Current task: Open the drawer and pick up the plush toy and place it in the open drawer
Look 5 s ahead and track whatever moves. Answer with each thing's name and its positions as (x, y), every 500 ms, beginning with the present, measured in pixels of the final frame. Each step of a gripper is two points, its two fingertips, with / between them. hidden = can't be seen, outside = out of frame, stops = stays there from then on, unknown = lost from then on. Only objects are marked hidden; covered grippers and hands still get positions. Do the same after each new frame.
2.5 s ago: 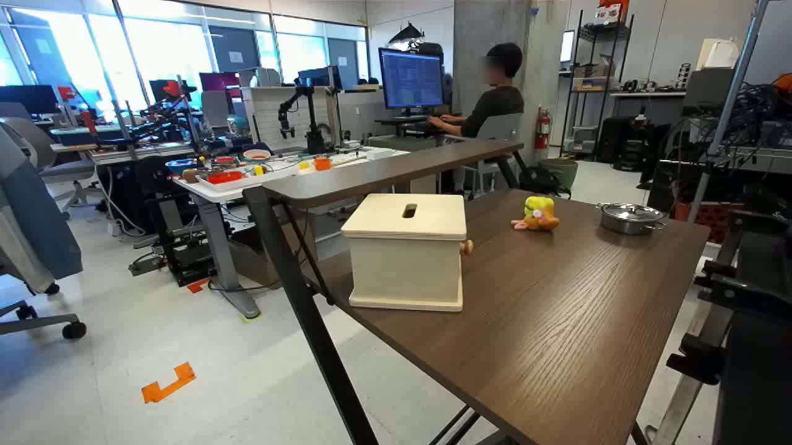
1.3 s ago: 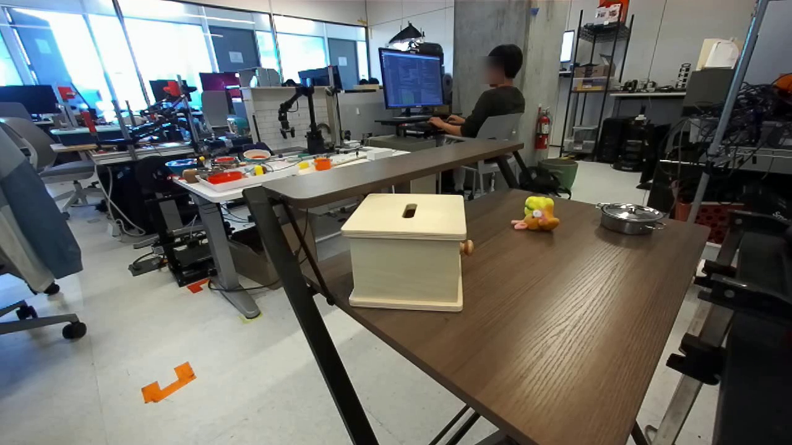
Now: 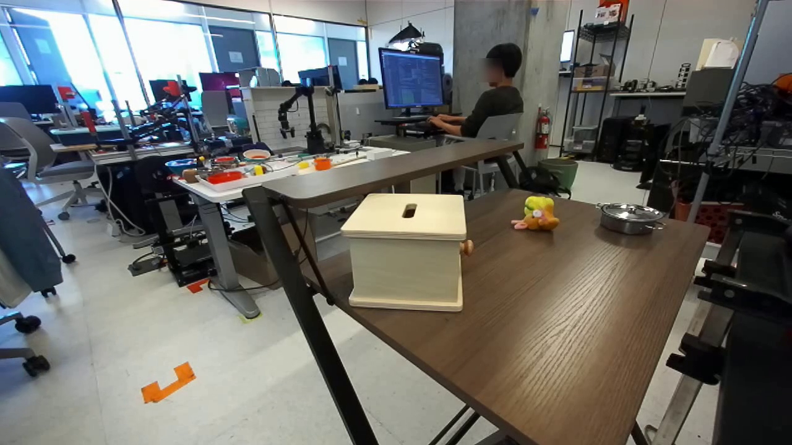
gripper: outside (690, 27)/(711, 33) (624, 64)/(640, 74) (619, 67)/(635, 77) (569, 126)/(598, 141) (512, 190)/(541, 215) (518, 221)/(546, 246) (502, 224)/(522, 247) (477, 237)/(493, 260) (472, 255)/(478, 265) (472, 255)/(476, 261)

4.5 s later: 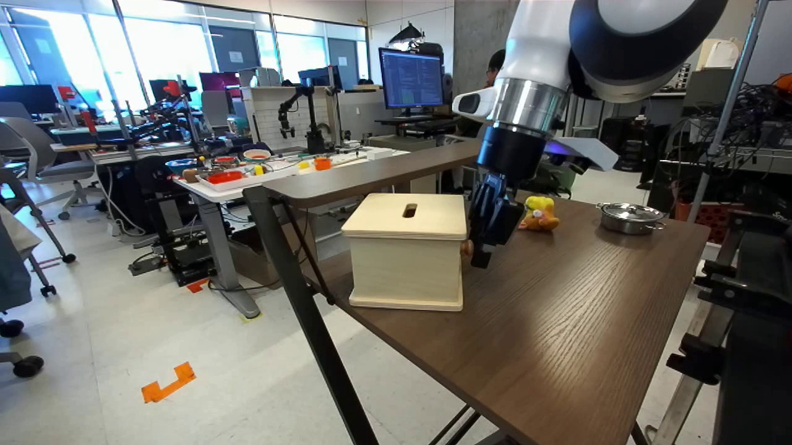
wooden drawer with red front: (417, 251) (417, 251) (417, 251) (425, 251) (434, 251) (447, 251) (458, 251) (469, 251) (476, 251) stops
gripper: (472, 254)/(478, 266) (472, 255)/(476, 261) (473, 255)/(477, 262) (480, 257)/(484, 263) (493, 256)/(497, 262) (504, 257)/(509, 263) (516, 257)/(521, 263) (528, 257)/(534, 264) (549, 266)/(560, 277) (589, 279)/(625, 305) (599, 228)/(634, 247)

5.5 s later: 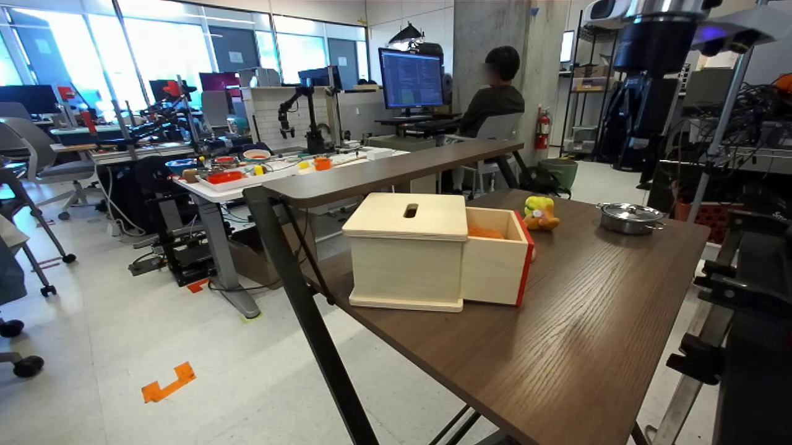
orange and pink plush toy: (537, 221) (537, 221) (537, 221) (537, 221) (536, 221) (529, 220) (503, 193) (478, 159) (471, 179) (492, 203) (504, 212)
gripper: (607, 155)/(627, 167) (606, 157)/(616, 170) (585, 185)/(588, 202) (565, 198)/(564, 217) (556, 211)/(554, 225) (551, 221)/(550, 223) (526, 195)/(526, 195) (502, 161)/(502, 162) (495, 181)/(495, 181) (517, 201)/(517, 201) (538, 216)/(538, 216)

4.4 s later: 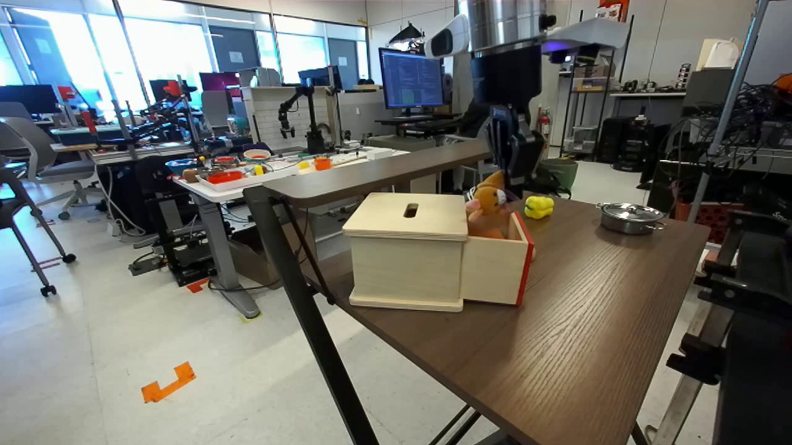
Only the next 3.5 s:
orange and pink plush toy: (489, 200) (503, 212) (504, 210) (505, 207) (504, 204) (497, 205) (488, 206) (490, 214)
gripper: (513, 198)/(513, 198) (536, 214)/(536, 214) (541, 217)/(541, 218) (535, 210)/(536, 210) (530, 207)/(531, 207) (514, 197)/(514, 197) (507, 197)/(508, 198) (509, 206)/(514, 209)

